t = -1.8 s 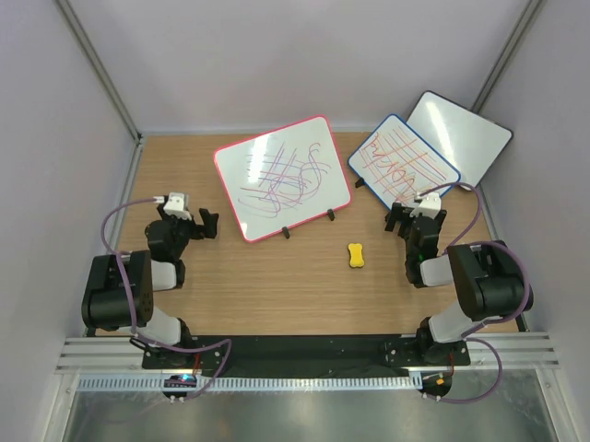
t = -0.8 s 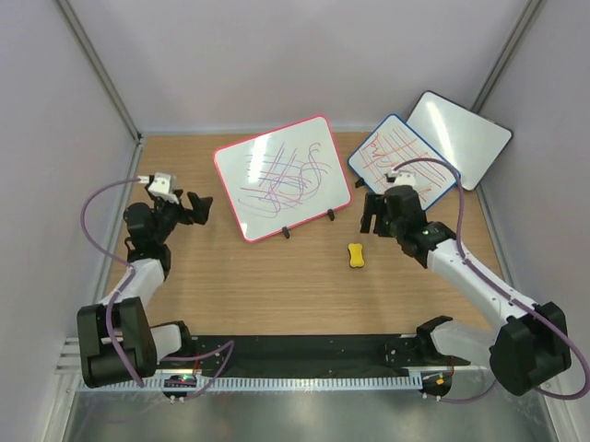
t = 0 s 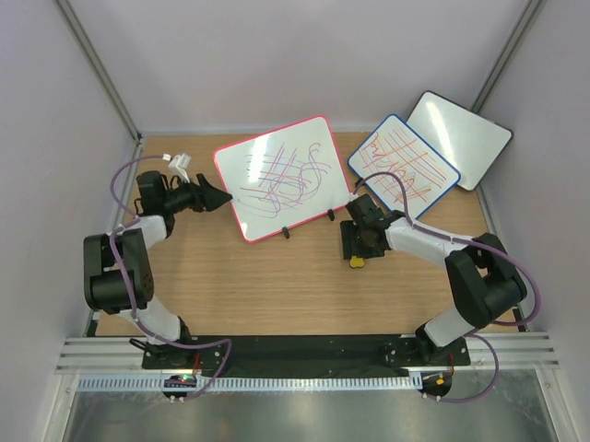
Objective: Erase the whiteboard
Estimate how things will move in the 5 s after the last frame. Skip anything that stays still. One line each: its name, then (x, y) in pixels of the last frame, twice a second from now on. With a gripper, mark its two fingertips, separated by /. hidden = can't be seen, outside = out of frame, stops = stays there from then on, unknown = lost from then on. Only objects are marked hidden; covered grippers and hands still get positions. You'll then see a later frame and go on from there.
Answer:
yellow bone-shaped eraser: (356, 255) (356, 255) (356, 255) (357, 255) (355, 254) (352, 244) (332, 194) (298, 160) hidden hidden hidden
robot's left gripper: (219, 194)/(231, 195) (222, 190)/(233, 190) (224, 188)/(235, 189) (224, 188)/(235, 189) (224, 188)/(235, 189) (224, 189)/(234, 191) (224, 179)/(233, 181) (231, 176)/(232, 177) stops
robot's right gripper: (347, 257)/(366, 256) (346, 256)/(365, 255) (350, 252)/(365, 251) (350, 253)/(365, 252) (351, 252)/(360, 252) (349, 246)/(359, 245) (332, 191)/(341, 188) (298, 157)/(306, 153) (255, 165)/(262, 159) (267, 151)/(275, 146) (278, 146)/(286, 142)

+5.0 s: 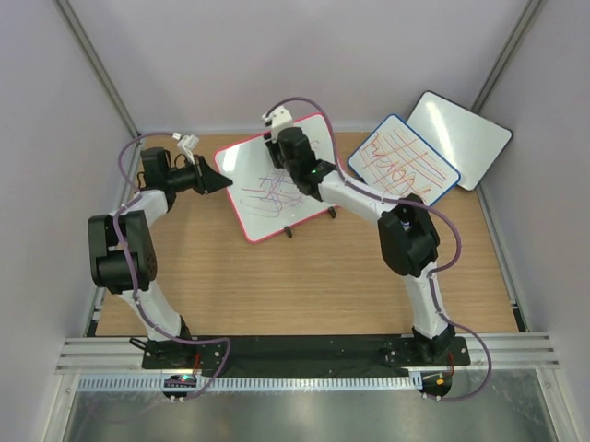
robot's right gripper: (272, 150)/(281, 146) (254, 174)/(262, 169) (312, 150)/(321, 148) (243, 201)/(250, 196) (320, 167)/(329, 166) (317, 152)/(326, 151) (322, 148)/(330, 147) (326, 163)/(334, 162) (312, 137)/(320, 136) (327, 174)/(336, 173) (328, 149)/(336, 149)

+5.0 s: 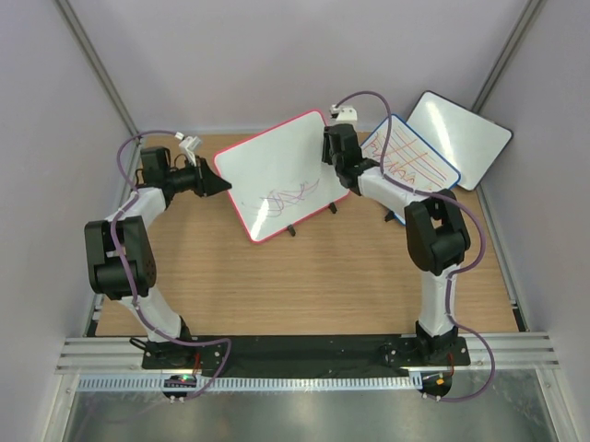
robot's right gripper: (327, 148)/(335, 148) (334, 174)/(342, 174) (310, 129)/(318, 128) (311, 160)/(319, 159) (237, 201)/(245, 196) (299, 187)/(307, 185) (305, 190)/(313, 188) (262, 204)/(270, 200) (322, 181)/(330, 180) (246, 210)/(253, 206) (246, 208)/(253, 203)

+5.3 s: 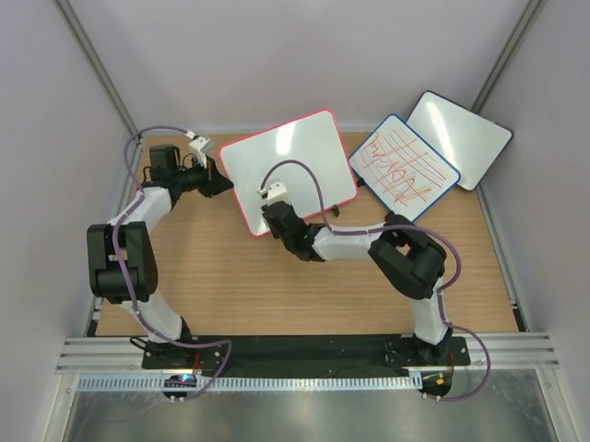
yellow bone-shaped eraser: hidden hidden (301, 198) (307, 192) (302, 191) (286, 197) (315, 195) (309, 197) (307, 195) (296, 197) (295, 197)
robot's left gripper: (233, 184)/(233, 184) (234, 184)/(235, 185) (235, 183)/(242, 187) (243, 182)/(251, 185) (253, 184)/(253, 184) stops
robot's right gripper: (277, 217)/(285, 214) (288, 211)/(296, 209) (300, 200)/(308, 199) (314, 186)/(321, 188) (308, 185)/(314, 187) (285, 194)/(292, 196) (318, 193)/(325, 195) (305, 195)/(312, 197) (306, 193)/(313, 195) (304, 192)/(311, 194) (284, 198)/(291, 199)

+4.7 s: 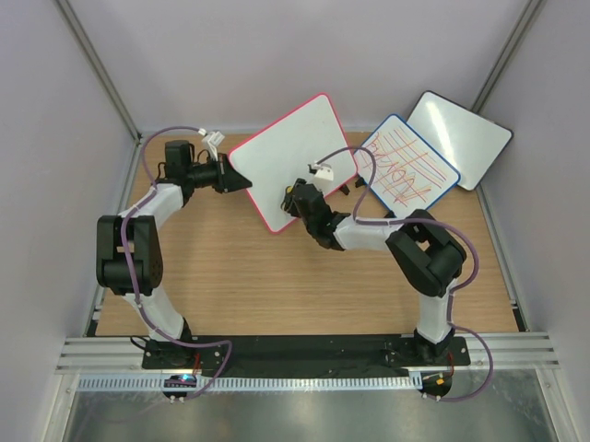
pink-framed whiteboard: (295, 163) (297, 162) (300, 162) (300, 162) (300, 162) (300, 162) (300, 163) (292, 169) (283, 173) (280, 174) (278, 174)
yellow bone-shaped eraser: (289, 199) (301, 196) (324, 184) (335, 229) (341, 255) stops
robot's left gripper: (251, 183)/(252, 183) (253, 183)/(254, 183) (254, 182)/(254, 182) (254, 182)/(255, 182) (255, 182)/(255, 182) (255, 181)/(255, 181) (255, 181)/(255, 181) (246, 186)/(247, 186) (236, 191)/(238, 192) (227, 196)/(233, 199) (221, 195)/(236, 205)
robot's right gripper: (287, 196)/(295, 198) (304, 193)/(311, 195) (327, 182)/(334, 183) (343, 241)/(361, 239) (308, 228)/(328, 220) (302, 221)/(316, 214) (307, 220)/(311, 217) (288, 232)/(292, 230) (283, 236)/(286, 234) stops

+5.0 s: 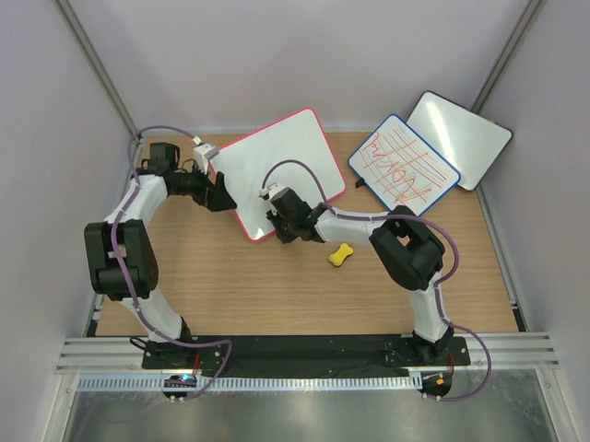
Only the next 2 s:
robot's left gripper: (222, 194)/(237, 205) (206, 197)/(227, 209) (181, 216)/(208, 228) (141, 241)/(175, 246) (136, 250)/(170, 251)
robot's right gripper: (279, 236)/(282, 234) (266, 243)/(284, 231) (313, 219)/(343, 211) (415, 225)/(446, 241) (428, 235)/(456, 254)

